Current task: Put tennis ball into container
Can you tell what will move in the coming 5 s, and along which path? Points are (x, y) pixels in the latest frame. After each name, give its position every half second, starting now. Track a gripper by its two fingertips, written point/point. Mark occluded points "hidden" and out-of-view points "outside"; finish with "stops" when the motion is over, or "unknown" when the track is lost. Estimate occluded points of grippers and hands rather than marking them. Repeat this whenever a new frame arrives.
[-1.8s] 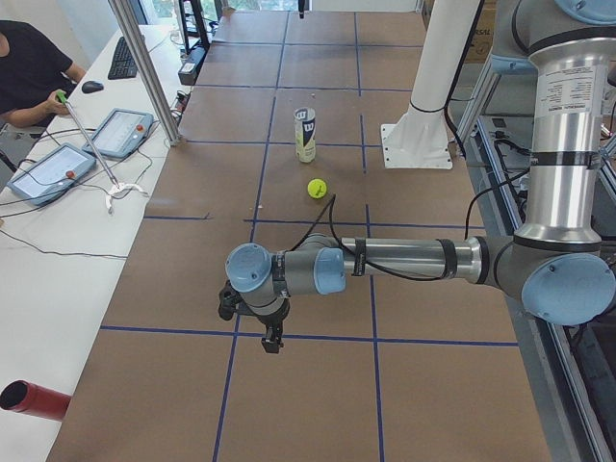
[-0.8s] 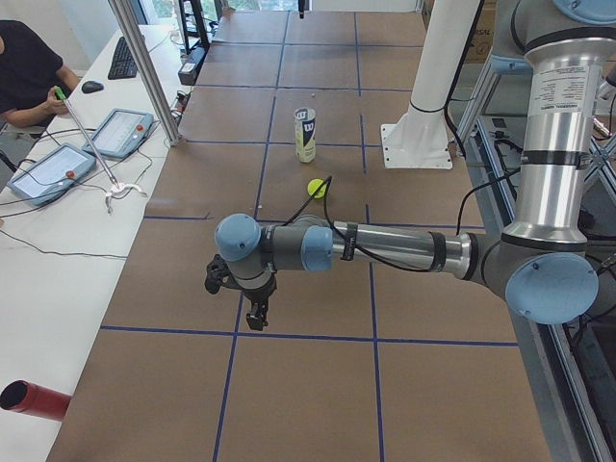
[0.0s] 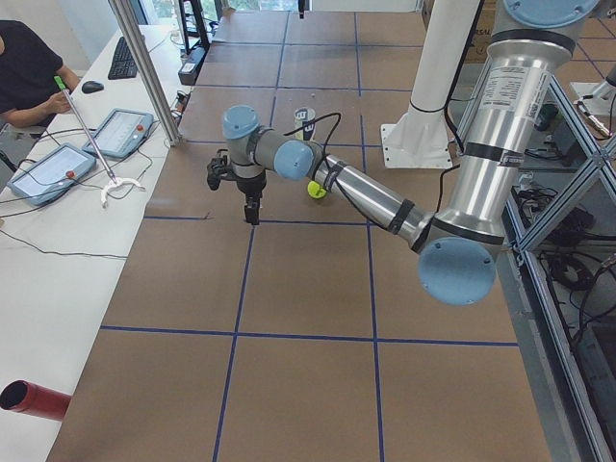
yellow tennis ball: (317, 189) (317, 189) (317, 189) (317, 189) (317, 189) (317, 189) (317, 189) (317, 186) (311, 161) (304, 136) (300, 115)
robot's left gripper: (258, 220)/(261, 196) (285, 185)/(284, 164) (305, 179)/(303, 160) (305, 186)/(303, 168) (311, 191)/(309, 173) (314, 195)/(312, 177) (318, 198)/(316, 180) (318, 193)/(317, 180) (312, 171)/(311, 158) (301, 140)/(301, 128) (300, 119)/(300, 107)

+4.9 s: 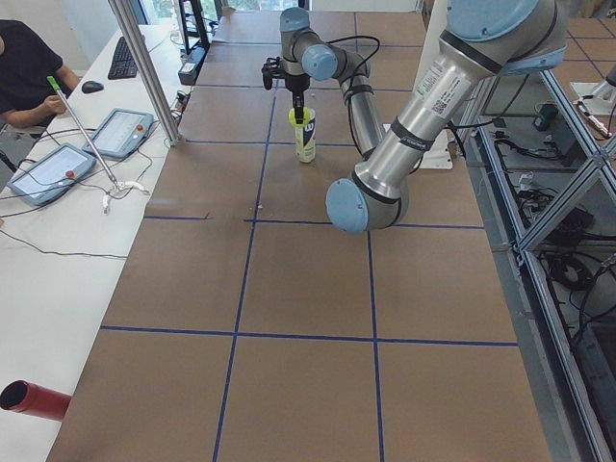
yellow tennis ball: (299, 116) (302, 110) (304, 104) (305, 109) (305, 114) (305, 116) hidden hidden (305, 117) stops
robot's left gripper: (300, 124)/(300, 112) (300, 112)/(299, 100) (306, 112)/(305, 100) (307, 114)/(307, 98) (307, 114)/(307, 96) (296, 123)/(297, 104) (265, 170)/(271, 150) (240, 267)/(252, 242) (266, 341)/(277, 310) (272, 358)/(278, 322) (276, 346)/(280, 310)

